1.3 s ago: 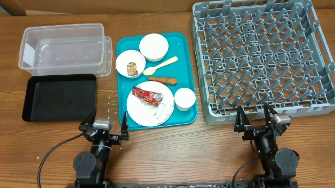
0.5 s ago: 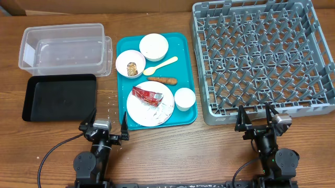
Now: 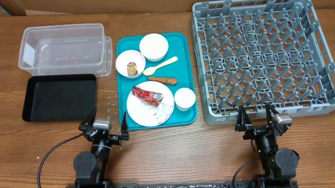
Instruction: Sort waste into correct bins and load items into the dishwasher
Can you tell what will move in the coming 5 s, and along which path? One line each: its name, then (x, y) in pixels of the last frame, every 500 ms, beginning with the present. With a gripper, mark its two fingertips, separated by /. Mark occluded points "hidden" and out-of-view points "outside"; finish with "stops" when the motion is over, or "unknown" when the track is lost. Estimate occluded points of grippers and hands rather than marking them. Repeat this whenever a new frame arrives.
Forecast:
pink bowl: (130, 64) (130, 64) (130, 64) (130, 64) (131, 65) (131, 67) (108, 72) (79, 77) (49, 82) (63, 65) hidden
brown food scrap: (132, 68) (132, 68) (132, 68) (132, 68) (132, 71) (131, 70) hidden hidden hidden (47, 114) (47, 114)
robot's left gripper: (96, 109)/(125, 112) (94, 103)/(124, 109) (84, 45)/(117, 50) (134, 54)/(151, 58) (143, 70)/(149, 71) (144, 72)/(144, 72) (101, 68)/(101, 68) (84, 81)/(84, 81) (47, 85)/(47, 85) (61, 70)/(61, 70) (138, 54)/(138, 54)
robot's right gripper: (241, 106)/(267, 103) (240, 105)/(268, 98) (251, 59)/(284, 54) (230, 51)/(254, 50) (229, 52)/(253, 51) (229, 52)/(253, 51) (228, 51)/(252, 51) (227, 52)/(250, 51) stops

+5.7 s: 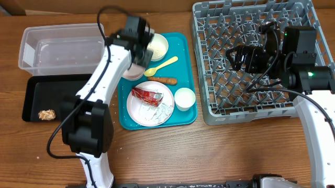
white bowl: (154, 47) hidden hidden (135, 39) (95, 60) (73, 83) (69, 90) (58, 81) (59, 82) (59, 81) (82, 51)
white rice: (154, 49) hidden hidden hidden (66, 78) (69, 86) hidden (62, 103) stops
robot's left gripper: (136, 58)/(147, 62) (163, 53)/(172, 62) (166, 55)/(167, 55) (161, 45)/(161, 45) (92, 58)/(92, 58) (79, 77)/(79, 77) (66, 87)/(66, 87) (49, 80)/(49, 80) (48, 79)/(48, 79) (49, 77)/(49, 77) (117, 28)/(117, 28)

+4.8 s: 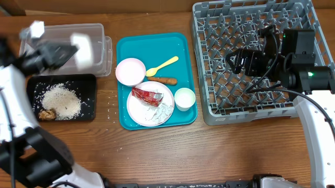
white bowl: (82, 51) hidden hidden hidden (150, 50) stops
white cup: (185, 99) (185, 99) (185, 99) (185, 99) (185, 99) (180, 77) (173, 51) (179, 40) (182, 36) (191, 31) (210, 24)
robot's left gripper: (78, 48)/(78, 48) (158, 35)/(158, 35) (158, 55)/(160, 56) (154, 52)/(167, 61) (172, 83)/(183, 92) (177, 92)/(177, 92) (165, 52)/(165, 52) (175, 38)/(175, 38) stops
robot's right gripper: (227, 58)/(250, 59) (227, 58)/(250, 59) (227, 59)/(250, 60) (227, 59)/(250, 60) (227, 59)/(250, 59) (227, 59)/(250, 60) (219, 53)/(238, 50) (189, 43)/(201, 33) (185, 43)/(193, 34) (184, 42)/(190, 34) (215, 32)/(221, 27)

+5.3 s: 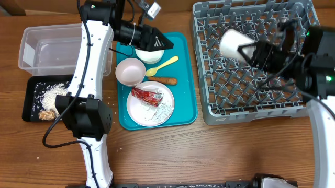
white cup: (237, 46) (241, 99) (239, 103) stops
red wrapper: (147, 96) (147, 96) (147, 96) (147, 96) hidden (146, 100) (111, 77) (76, 54) (81, 57) stops
crumpled white napkin: (157, 110) (157, 110) (157, 110) (157, 110) (157, 110) (155, 110) (124, 84) (93, 57) stops
robot's left gripper: (169, 46)/(173, 45) (149, 54)/(157, 56) (145, 65)/(153, 66) (149, 100)/(159, 106) (149, 106)/(162, 115) (156, 111)/(156, 111) (123, 40)/(123, 40) (81, 47)/(95, 45) (98, 43)/(119, 45) (164, 65)/(173, 80) (165, 72)/(172, 85)
robot's right gripper: (239, 53)/(251, 55) (238, 92)/(255, 95) (233, 78)/(261, 83) (234, 67)/(264, 71) (234, 68)/(264, 71) (234, 68)/(264, 71) (234, 67)/(263, 70) (233, 67)/(262, 70) (220, 60)/(246, 62) stops

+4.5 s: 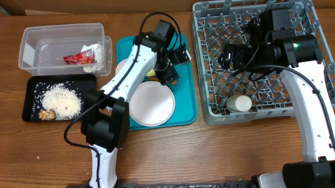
carrot: (163, 80) (162, 79) (162, 75) (163, 64) (84, 76) (54, 106) (61, 111) stops
robot's left gripper: (164, 65)/(173, 80) (165, 72)/(172, 85) (167, 77)/(171, 84) (171, 56)/(172, 58) (55, 42)/(59, 41) (44, 105)/(47, 102) (51, 112)/(59, 99) (65, 66)/(87, 56) (69, 69)/(96, 60) stops
robot's right gripper: (219, 61)/(245, 64) (219, 62)/(246, 64) (219, 62)/(246, 64) (219, 62)/(246, 64) (219, 59)/(245, 61) (219, 58)/(245, 60) (218, 53)/(244, 55) (152, 45)/(172, 43) (159, 57)/(164, 58) (181, 39)/(181, 39) outside

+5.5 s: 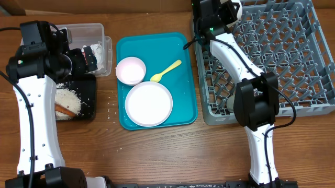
pink bowl: (130, 70) (130, 70) (130, 70) (130, 70) (130, 70) (137, 72) (179, 48) (234, 42) (235, 48) (224, 52) (215, 61)
white bowl: (231, 11) (222, 18) (211, 31) (210, 32) stops
robot's right gripper: (238, 7)/(238, 7) (230, 15)/(231, 14) (202, 29)/(216, 16) (149, 66)/(167, 58) (139, 66)/(153, 64) (151, 72)/(151, 72) (224, 30)/(224, 30) (255, 40)/(255, 40) (246, 50)/(246, 50) (228, 64)/(235, 60) (217, 62)/(237, 52)

